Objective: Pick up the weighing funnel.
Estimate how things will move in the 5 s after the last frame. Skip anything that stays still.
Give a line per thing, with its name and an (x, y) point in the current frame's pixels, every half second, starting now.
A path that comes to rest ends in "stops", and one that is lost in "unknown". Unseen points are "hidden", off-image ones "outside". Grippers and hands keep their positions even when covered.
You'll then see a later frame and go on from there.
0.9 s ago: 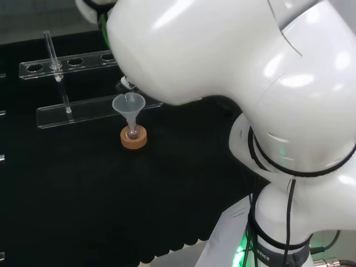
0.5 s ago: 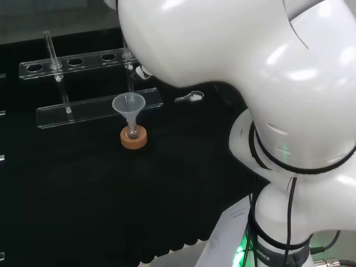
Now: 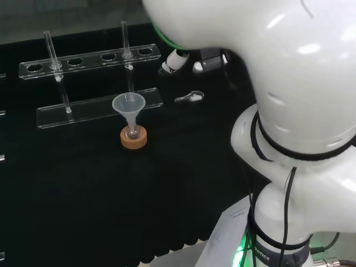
robot's hand: (162, 57) (154, 60) (154, 52) (204, 58) (201, 70) (196, 81) (196, 87) (192, 90) (193, 94) (193, 96) (193, 98)

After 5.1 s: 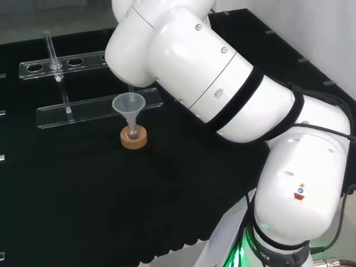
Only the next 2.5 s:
robot's hand: (193, 98) (195, 99) (197, 95) (196, 89) (196, 83) (198, 80)

